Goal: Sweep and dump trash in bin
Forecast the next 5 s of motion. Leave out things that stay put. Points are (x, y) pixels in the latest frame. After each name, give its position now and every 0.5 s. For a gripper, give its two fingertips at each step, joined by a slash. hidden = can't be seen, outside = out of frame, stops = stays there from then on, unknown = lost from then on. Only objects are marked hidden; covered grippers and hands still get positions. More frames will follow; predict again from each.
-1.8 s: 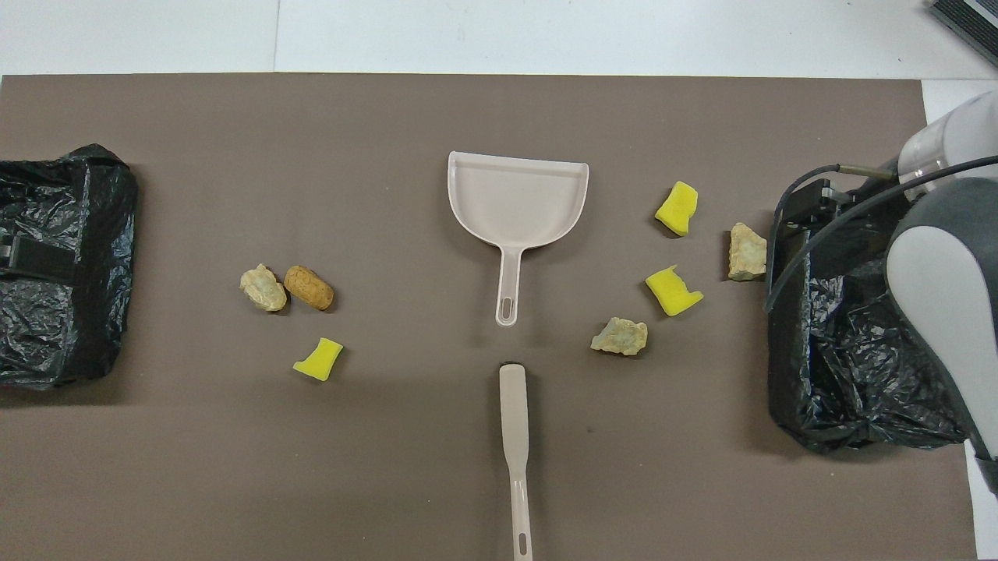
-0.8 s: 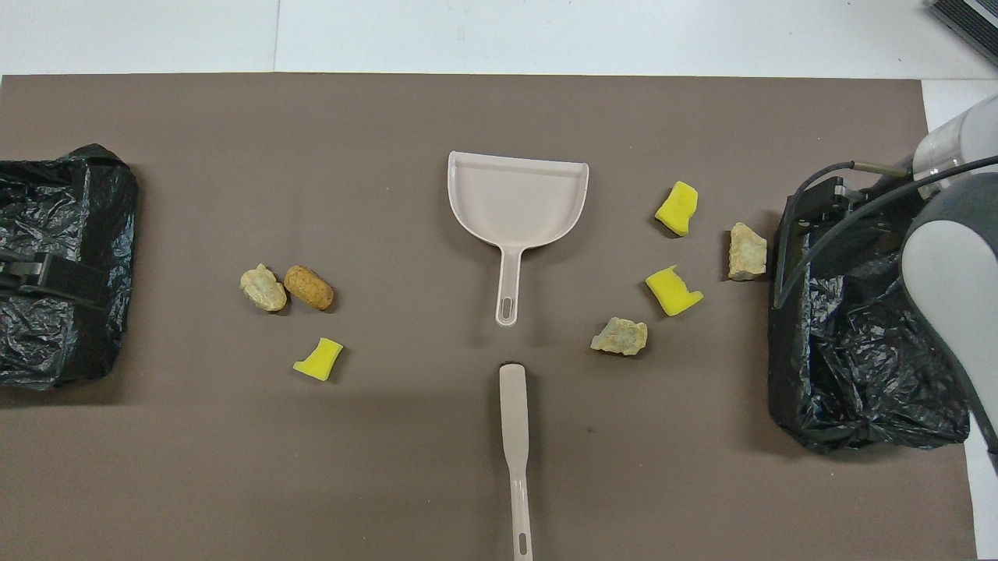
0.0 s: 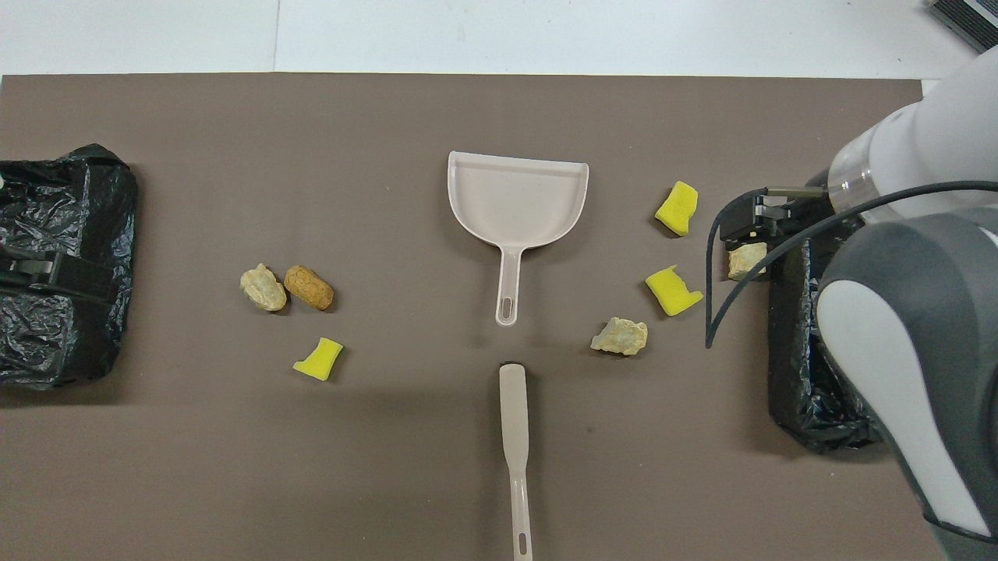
beige dustpan: (516, 223) (516, 223) (516, 223) (516, 223) (516, 223) (516, 223) (516, 223) (516, 223) (519, 219) (550, 184) (553, 201)
beige hand brush: (516, 457) (516, 457) (516, 457) (516, 457) (516, 457) (516, 457) (516, 457) (505, 458) (483, 456) (397, 417) (323, 366)
robot's left gripper: (105, 293)/(12, 287) (140, 297)/(52, 288) (273, 318)/(196, 304) (392, 387)/(321, 370) (506, 473)/(443, 460) (545, 510)/(486, 494) (543, 502)/(493, 490) (527, 492)/(511, 488) (490, 488)/(472, 486) (406, 445)/(388, 447) (293, 374)/(274, 376)
robot's right gripper: (791, 252)/(710, 248) (786, 254)/(705, 249) (783, 255)/(702, 250) (759, 258)/(678, 253) (642, 247)/(573, 240) (587, 239)/(526, 235) (537, 253)/(481, 251) (540, 265)/(489, 263) (524, 265)/(505, 264) (573, 238)/(552, 240) (608, 253)/(591, 265)

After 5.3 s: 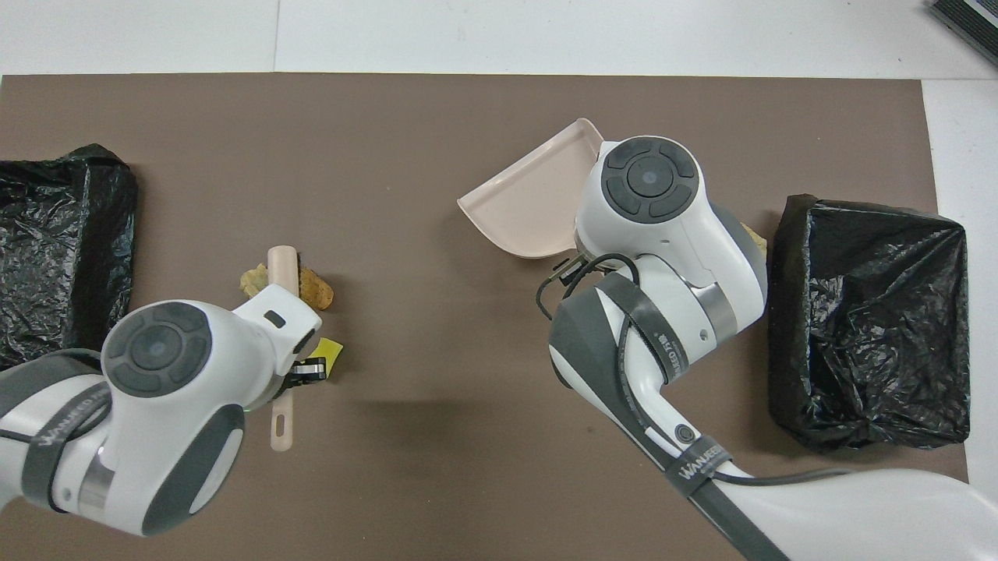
beige dustpan: (557, 209) (567, 242) (568, 249) (551, 254) (549, 264) (549, 266) (549, 270) stops
beige hand brush: (282, 343) (203, 317) (229, 321) (292, 334) (278, 354) (267, 364) (311, 403) (339, 379) (377, 343) (462, 330) (464, 331)
pale oval stone: (262, 288) (262, 288) (272, 290) (340, 314) (352, 319) (351, 319) (351, 319) (367, 311) (404, 279) (510, 267) (526, 275)
brown oval nugget: (309, 287) (309, 287) (309, 287) (377, 292) (393, 293) (393, 293) (393, 293) (397, 290) (432, 267) (494, 229) (507, 234)
yellow sponge piece: (320, 360) (320, 360) (320, 360) (326, 359) (327, 360) (327, 360) (334, 359) (359, 334) (410, 306) (542, 298) (547, 297)
robot's left gripper: (228, 355)/(209, 359) (218, 346)/(200, 349) (272, 356)/(255, 352) (309, 367)/(293, 362) (298, 375)/(281, 382) (295, 419)/(280, 431) (352, 420)/(336, 429) (364, 379)/(348, 384) (407, 356)/(391, 359) (481, 359)/(465, 360) (478, 369)/(461, 369)
robot's right gripper: (615, 261)/(601, 277) (631, 256)/(623, 275) (614, 253)/(610, 272) (600, 255)/(596, 274) (603, 259)/(600, 278) (606, 257)/(605, 276) (601, 260)/(600, 279) (599, 262)/(598, 281) (599, 264)/(598, 283) stops

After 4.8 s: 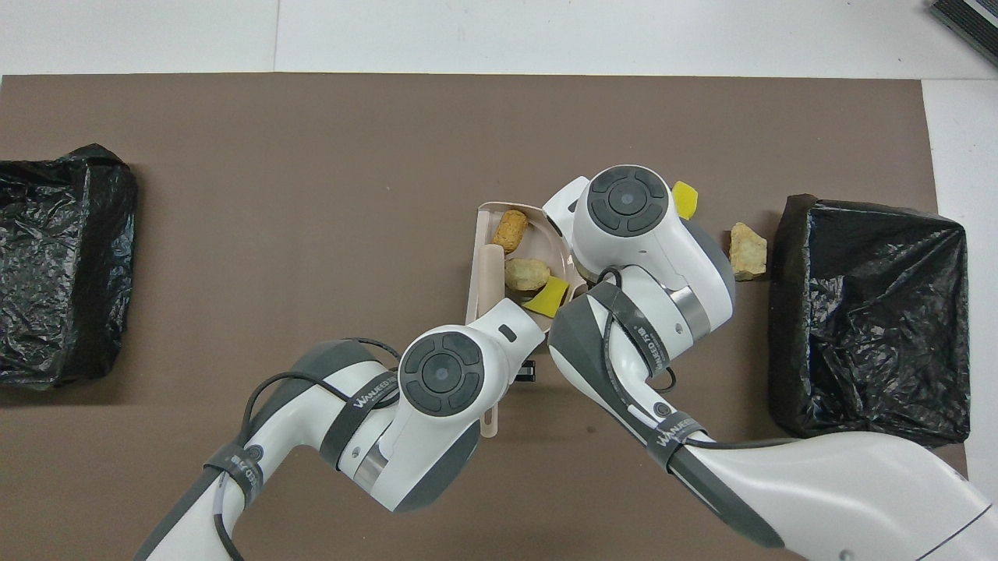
beige dustpan: (544, 274) (544, 279) (544, 279) (544, 280) (561, 262) (584, 244) (722, 226) (822, 247) (924, 278) (978, 309) (972, 309)
beige hand brush: (490, 337) (414, 321) (370, 330) (336, 330) (331, 362) (343, 370) (415, 441) (417, 448) stops
pale oval stone: (526, 274) (527, 276) (527, 277) (527, 279) (544, 258) (567, 241) (703, 226) (804, 246) (908, 276) (961, 305) (897, 308)
brown oval nugget: (508, 232) (505, 237) (507, 238) (507, 238) (528, 217) (551, 197) (680, 179) (779, 200) (881, 230) (932, 263) (882, 272)
yellow sponge piece: (547, 296) (547, 299) (547, 301) (547, 302) (562, 284) (584, 271) (722, 257) (824, 278) (929, 309) (982, 335) (929, 326)
robot's left gripper: (495, 368)/(478, 368) (427, 352)/(409, 353) (380, 361)/(362, 364) (348, 358)/(329, 360) (344, 391)/(326, 393) (395, 424)/(377, 426) (427, 471)/(409, 473) (434, 482)/(417, 484) (444, 473)/(404, 479) (429, 410)/(367, 422) (365, 332)/(300, 344)
robot's right gripper: (599, 269)/(598, 287) (600, 272)/(599, 291) (601, 274)/(599, 293) (601, 275)/(599, 294) (621, 263)/(617, 282) (673, 240)/(669, 260) (794, 232)/(791, 253) (940, 255)/(938, 277) outside outside outside

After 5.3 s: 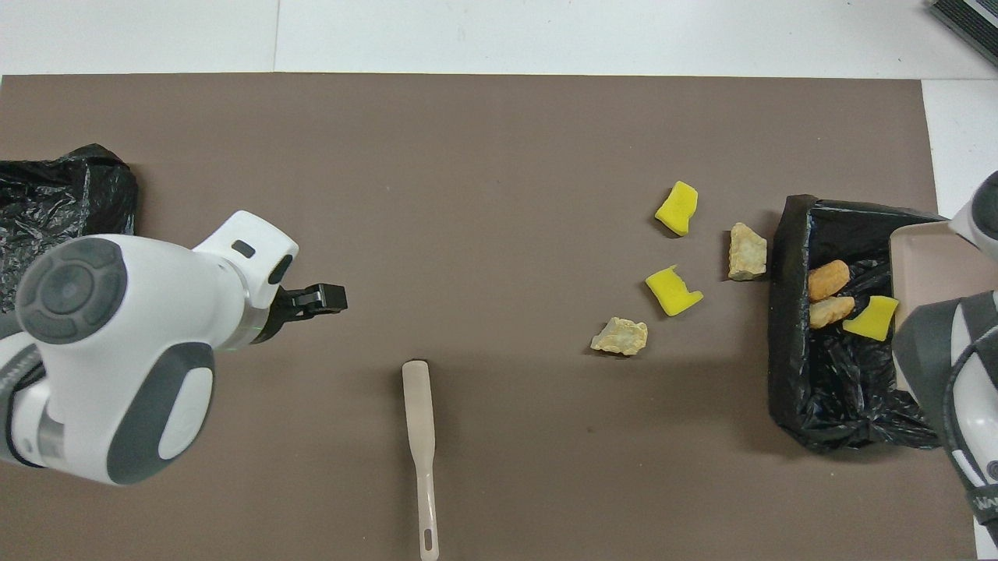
beige dustpan: (964, 305) (974, 285) (923, 248) (794, 210) (596, 165) (500, 186) (453, 205) (434, 222) stops
robot's left gripper: (310, 286)/(243, 300) (190, 275)/(113, 275) (111, 290)/(20, 281) (108, 305)/(20, 297) (107, 307)/(19, 299) (107, 307)/(19, 299) (108, 307)/(20, 300) (113, 310)/(26, 303) (114, 310)/(27, 302) (117, 298)/(31, 290) (193, 260)/(119, 250)
robot's right gripper: outside outside outside/(996, 251) (806, 222)/(792, 241) (635, 216)/(615, 224) (502, 235)/(482, 234) (445, 265)/(425, 261) (436, 269)/(417, 265) (444, 275)/(412, 271) (470, 276)/(407, 269) (502, 327)/(433, 323)

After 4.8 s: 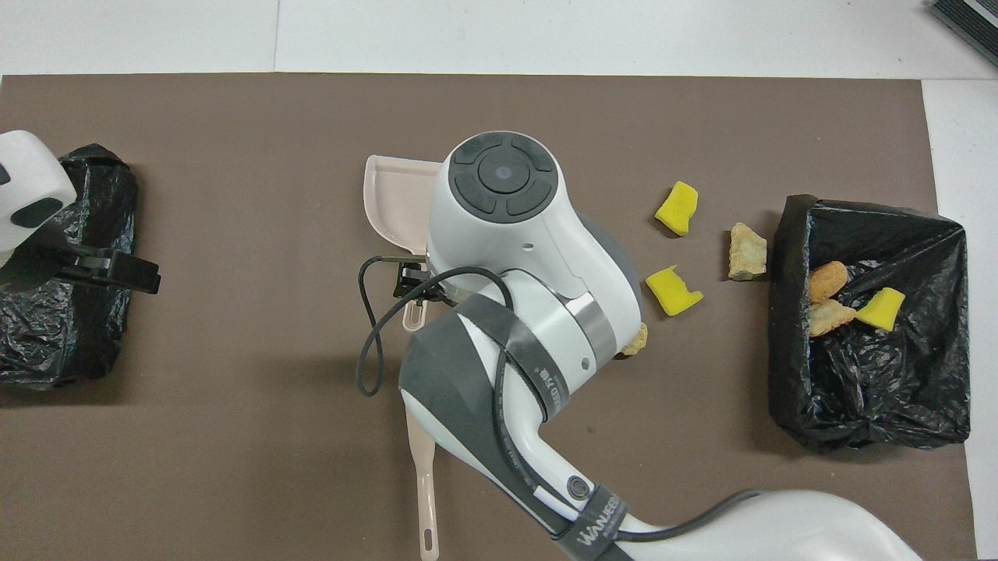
beige dustpan: (432, 228) (432, 228) (432, 228) (432, 228) (432, 228) (432, 228) (432, 228) (432, 228) (410, 222) (329, 185) (269, 173)
beige hand brush: (421, 455) (421, 455) (421, 455) (421, 455) (427, 455) (432, 454) (500, 389) (671, 299) (758, 267) (733, 274) (669, 288)
yellow sponge piece: (677, 207) (677, 207) (677, 207) (677, 207) (677, 207) (677, 207) (677, 207) (677, 207) (677, 207) (667, 211) (628, 226)
yellow sponge piece: (672, 290) (672, 290) (672, 290) (672, 290) (672, 290) (672, 290) (672, 290) (672, 290) (672, 290) (665, 293) (638, 303)
robot's left gripper: (149, 281)/(68, 273) (223, 248)/(152, 237) (239, 221)/(165, 221) (226, 212)/(153, 217) (284, 229)/(219, 232) (388, 253)/(329, 255) (444, 271)/(387, 271) (437, 278)/(401, 278) (419, 277)/(399, 278) (326, 233)/(304, 235) (207, 231)/(187, 221)
robot's right gripper: (495, 304)/(426, 297) (485, 374)/(420, 371) (463, 444)/(401, 447) (464, 481)/(405, 485) (447, 480)/(422, 482) (455, 462)/(438, 462) (531, 400)/(513, 398) (670, 326)/(652, 326) (791, 283)/(773, 284) (759, 295)/(742, 295) (662, 318)/(646, 317)

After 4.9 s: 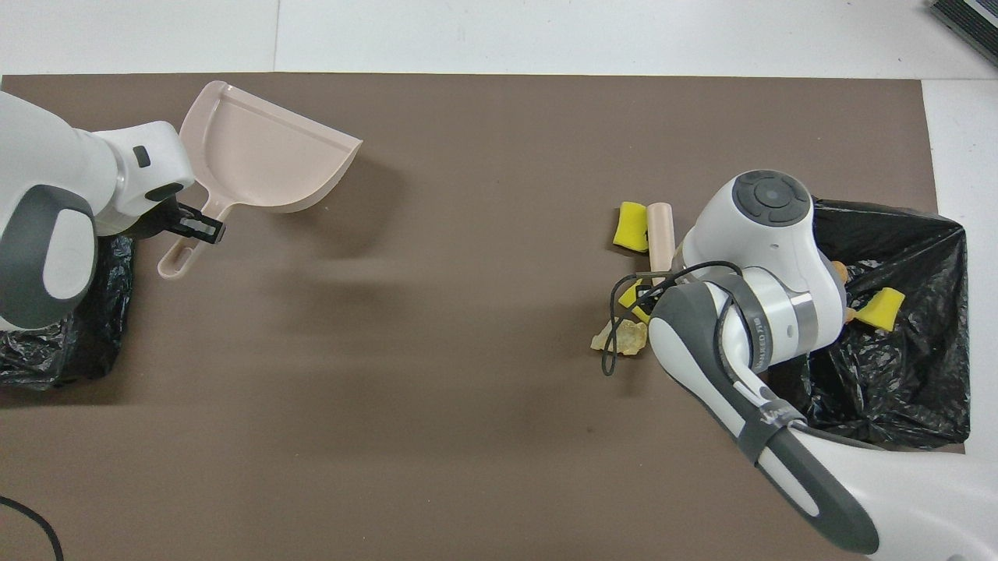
beige dustpan: (259, 165) (308, 205) (378, 253) (428, 293) (434, 304) (429, 305) (429, 303) (432, 300) (436, 304) (439, 310) (448, 319)
beige hand brush: (661, 291) (702, 275) (749, 280) (680, 307) (592, 318) (518, 315) (485, 300) (538, 293) (618, 308) (670, 325) (620, 336)
yellow sponge piece: (632, 226) (614, 229) (611, 229) (608, 228) (573, 219) (548, 214) stops
yellow sponge piece: (639, 302) (634, 308) (633, 309) (622, 316) (570, 337) (536, 351) hidden (536, 349) stops
tan layered stone: hidden (697, 256) (697, 256) (644, 263) (564, 270) (519, 273) hidden (527, 282) (528, 283) stops
pale flat stone: (619, 337) (619, 339) (619, 340) (618, 347) hidden hidden hidden (611, 349) (611, 349) (611, 349) (594, 351)
robot's left gripper: (216, 229)/(195, 221) (236, 246)/(226, 228) (339, 291)/(336, 271) (365, 312)/(362, 292) (365, 324)/(361, 304) (363, 327)/(360, 307) (366, 318)/(362, 299) (366, 316)/(364, 296) (366, 316)/(364, 296) (370, 323)/(368, 303) (378, 331)/(377, 311)
robot's right gripper: (677, 315)/(661, 315) (704, 304)/(686, 303) (764, 317)/(748, 316) (692, 338)/(676, 338) (596, 351)/(581, 350) (520, 348)/(504, 346) (480, 324)/(464, 321) (531, 326)/(514, 322) (645, 344)/(629, 341) (677, 354)/(661, 352) (629, 365)/(614, 363)

